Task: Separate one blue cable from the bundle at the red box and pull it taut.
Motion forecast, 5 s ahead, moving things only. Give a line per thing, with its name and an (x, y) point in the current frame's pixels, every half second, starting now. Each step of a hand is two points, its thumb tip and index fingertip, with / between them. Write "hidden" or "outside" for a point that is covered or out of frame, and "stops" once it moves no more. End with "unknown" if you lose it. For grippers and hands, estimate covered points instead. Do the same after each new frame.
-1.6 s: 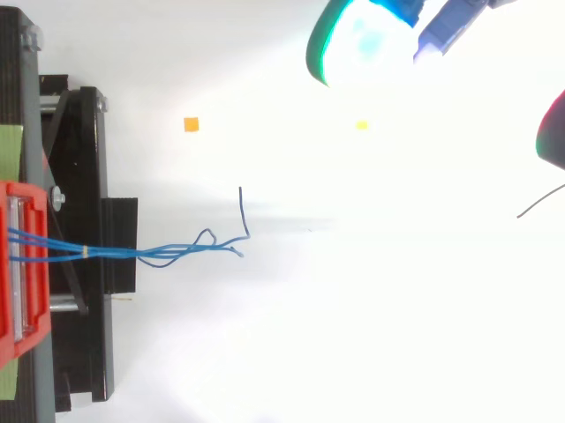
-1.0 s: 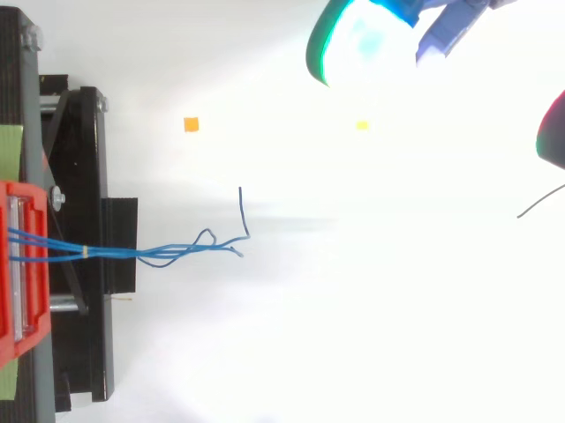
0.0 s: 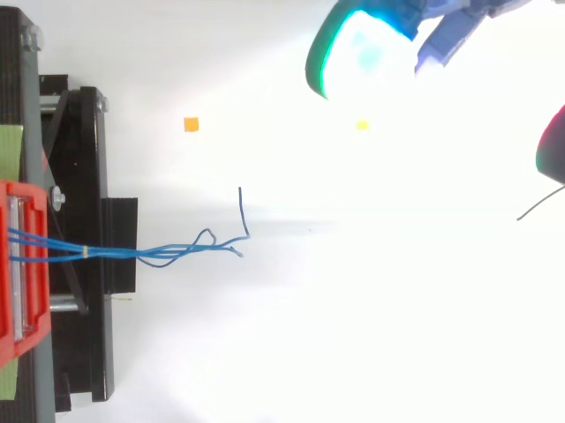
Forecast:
blue cable: (148, 249) (148, 249) (148, 249) (148, 249) (148, 249) (148, 249) (148, 249) (137, 259) (136, 258) (137, 253) (138, 252)
blue cable: (127, 252) (127, 252) (127, 252) (127, 252) (127, 252) (127, 252) (127, 252) (118, 264) (117, 263) (119, 258) (119, 257)
blue cable: (127, 256) (127, 256) (127, 256) (127, 256) (127, 256) (127, 256) (127, 256) (120, 268) (121, 266) (124, 261) (124, 259)
robot hand with glowing fingertips: (532, 164)/(338, 100) (431, 214)/(275, 140) (329, 265)/(212, 179) (278, 277)/(178, 200) (239, 280)/(151, 215) (199, 283)/(124, 231) (180, 288)/(108, 244) (148, 300)/(95, 267) (140, 315)/(92, 285) (140, 330)/(90, 301) (142, 320)/(97, 292)

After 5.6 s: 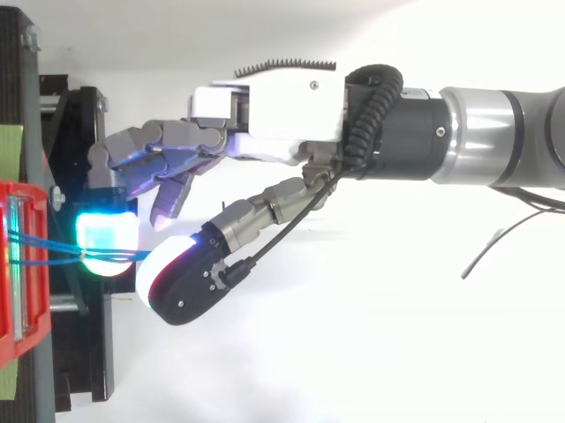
blue cable: (138, 252) (142, 255) (146, 258) (147, 259) (145, 262) (144, 271) (144, 277) (144, 280) (144, 282) (149, 280) (153, 274)
blue cable: (120, 257) (126, 260) (131, 263) (135, 264) (135, 268) (133, 278) (131, 286) (128, 289) (128, 290) (132, 289) (135, 285)
blue cable: (124, 260) (127, 264) (129, 267) (131, 269) (130, 272) (129, 280) (128, 286) (128, 289) stops
small yellow tape band: (82, 255) (81, 257) (81, 259) (80, 261) (82, 264) (89, 271) (94, 276) stops
robot hand with glowing fingertips: (145, 299)/(108, 272) (134, 301)/(107, 279) (122, 303)/(106, 285) (111, 299)/(106, 288) (108, 299)/(108, 293) (118, 315)/(113, 299) (127, 328)/(117, 303) (130, 333)/(120, 304) (143, 344)/(123, 305) (150, 351)/(124, 305) (136, 341)/(122, 305)

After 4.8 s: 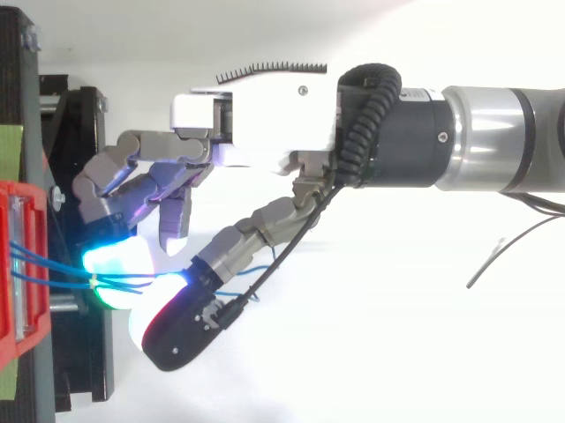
small yellow tape band: (94, 281) (96, 278) (99, 276) (98, 275) (93, 275) (96, 276) (94, 275) (95, 273) (99, 273) (104, 274) (106, 275)
robot hand with glowing fingertips: (138, 344)/(122, 306) (135, 338)/(122, 304) (132, 331)/(123, 301) (141, 340)/(125, 301) (132, 331)/(122, 301) (143, 344)/(124, 301) (141, 342)/(126, 301) (124, 323)/(126, 300) (123, 323)/(127, 298) (131, 330)/(130, 297) (140, 336)/(132, 296)

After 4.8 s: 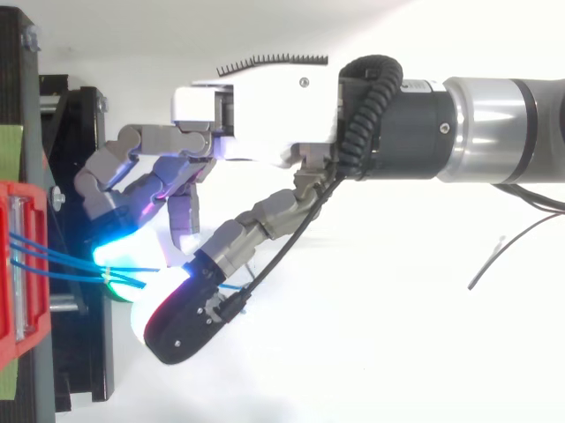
blue cable: (152, 270) (153, 269) (154, 267) (157, 266) (157, 270) (156, 260) (158, 247) (160, 244) stops
small yellow tape band: (107, 275) (106, 274) (105, 273) (106, 273) (108, 278) (99, 284) (94, 284) stops
robot hand with glowing fingertips: (139, 337)/(132, 296) (141, 336)/(133, 295) (140, 332)/(133, 294) (128, 320)/(133, 294) (137, 334)/(134, 295) (149, 338)/(137, 290) (129, 305)/(142, 282) (122, 296)/(142, 281) (121, 295)/(140, 282) (116, 290)/(138, 283) (107, 281)/(135, 283)

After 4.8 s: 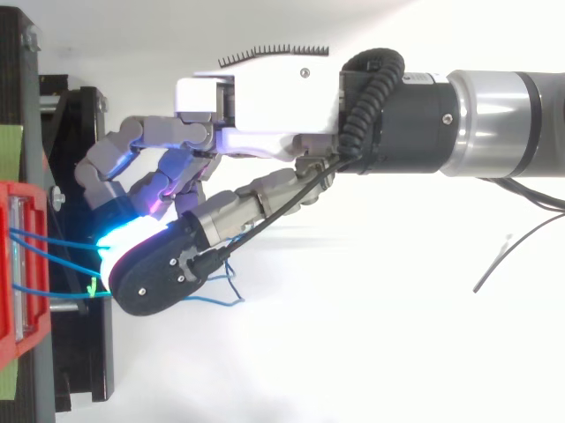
blue cable: (162, 246) (164, 244) (165, 241) (166, 239) (176, 243) (186, 248) (195, 251) (196, 249) (194, 264) (192, 272) (192, 272)
blue cable: (134, 286) (135, 284) (136, 283) (137, 281) (137, 285) (137, 289) (138, 292) (139, 292) (139, 295) stops
robot hand with glowing fingertips: (108, 284)/(135, 284) (105, 276)/(134, 281) (103, 269)/(132, 278) (101, 262)/(131, 276) (148, 268)/(172, 276) (196, 274)/(214, 276) (237, 278)/(249, 276) (250, 274)/(255, 278) (243, 288)/(246, 292) (237, 296)/(238, 300) (237, 296)/(238, 300)

